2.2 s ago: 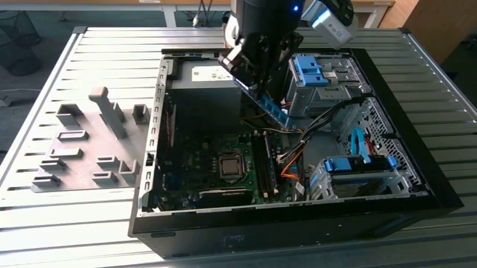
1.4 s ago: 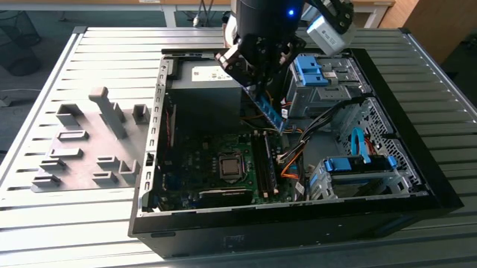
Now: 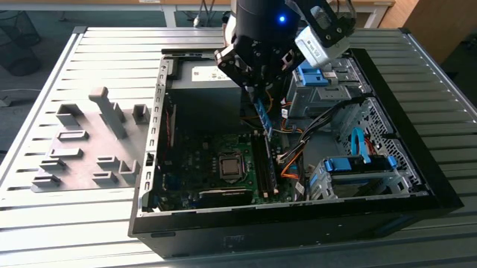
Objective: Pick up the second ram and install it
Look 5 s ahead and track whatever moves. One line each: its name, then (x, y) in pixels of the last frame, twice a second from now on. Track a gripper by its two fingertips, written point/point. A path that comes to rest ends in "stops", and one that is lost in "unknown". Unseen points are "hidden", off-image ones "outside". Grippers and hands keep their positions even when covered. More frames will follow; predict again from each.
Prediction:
blue RAM stick: (260, 112) (260, 114) (260, 116) (260, 118) (259, 120) (260, 123) (260, 124) (260, 124) (259, 125) (262, 128) (263, 131)
gripper: (257, 104)/(255, 104) (257, 105)/(255, 105) (257, 107)/(255, 107) (257, 108)/(255, 108) (258, 111)/(256, 111) (258, 113)/(255, 113) (258, 113)/(255, 113) (258, 113)/(255, 113) (257, 114)/(255, 115) (260, 118)/(258, 118) (261, 121)/(259, 121)

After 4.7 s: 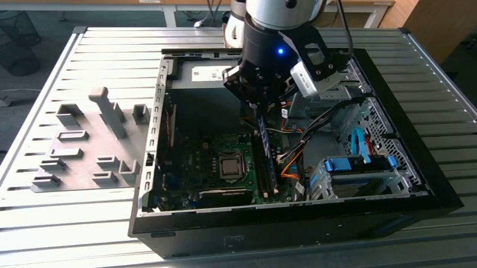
blue RAM stick: (263, 130) (263, 132) (262, 135) (262, 137) (262, 139) (264, 140) (263, 142) (261, 144) stops
gripper: (261, 119)/(259, 120) (261, 122)/(259, 122) (260, 125)/(258, 125) (260, 129)/(258, 129) (260, 130)/(258, 130) (262, 131)/(260, 131) (261, 134)/(259, 134) (261, 137)/(259, 137) (260, 140)/(258, 140) stops

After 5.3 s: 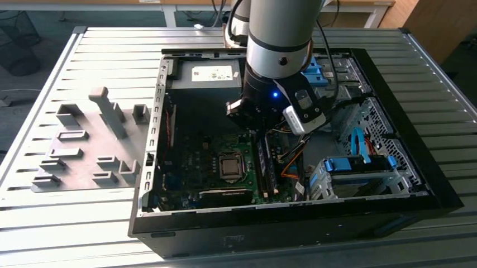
blue RAM stick: (260, 148) (260, 149) (260, 151) (261, 153) (261, 155) (261, 155) stops
gripper: (260, 142)/(258, 143) (260, 143)/(258, 144) (260, 146)/(258, 146) (261, 149)/(259, 149) (262, 152)/(260, 152) (262, 153)/(260, 153) (262, 153)/(260, 153) stops

